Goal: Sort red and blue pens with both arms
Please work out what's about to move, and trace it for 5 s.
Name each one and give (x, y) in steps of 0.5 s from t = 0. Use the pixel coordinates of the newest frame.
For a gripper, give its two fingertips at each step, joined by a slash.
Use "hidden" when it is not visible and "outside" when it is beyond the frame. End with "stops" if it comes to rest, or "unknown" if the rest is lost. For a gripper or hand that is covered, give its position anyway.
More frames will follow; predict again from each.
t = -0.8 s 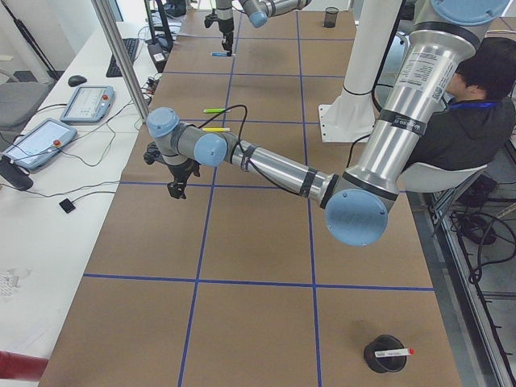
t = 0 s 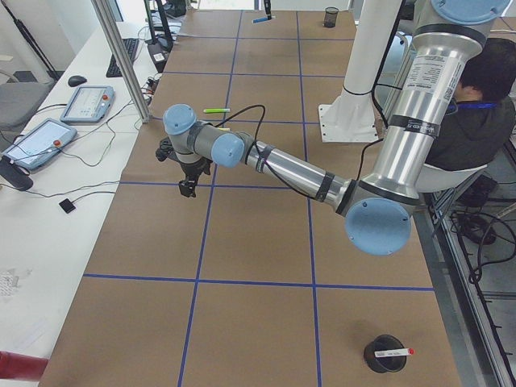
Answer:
blue pen: (263, 19) hidden hidden hidden hidden hidden hidden (332, 1) (334, 3) stops
robot's left gripper: (193, 196)/(207, 175) (194, 197)/(208, 177) (195, 196)/(209, 176) (198, 195)/(212, 175) (198, 193)/(212, 173) (198, 191)/(212, 171) (198, 187)/(213, 167) (198, 183)/(213, 164) (198, 179)/(214, 161) (200, 179)/(216, 160) (202, 176)/(218, 158)
robot's right gripper: (269, 21)/(269, 19) (293, 11)/(293, 10) (311, 6)/(312, 5) outside outside outside outside outside outside stops

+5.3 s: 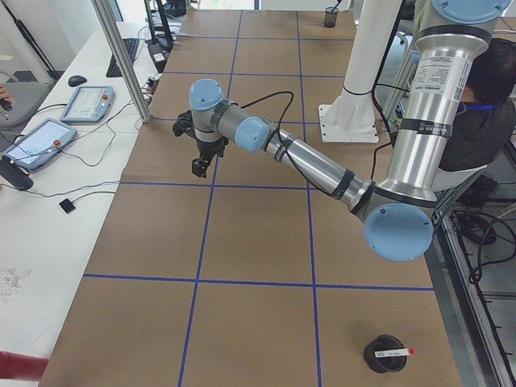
robot's left gripper: (203, 176)/(219, 158) (205, 177)/(220, 159) (205, 177)/(220, 158) (205, 176)/(221, 158) (206, 180)/(221, 161) (209, 193)/(223, 172) (209, 215)/(222, 194) (212, 232)/(223, 209) (209, 248)/(219, 224) (213, 268)/(221, 242) (216, 290)/(224, 260)
robot's right gripper: (341, 1)/(342, 0) (341, 2)/(342, 1) (338, 2)/outside outside outside outside outside outside outside outside (256, 3)/outside

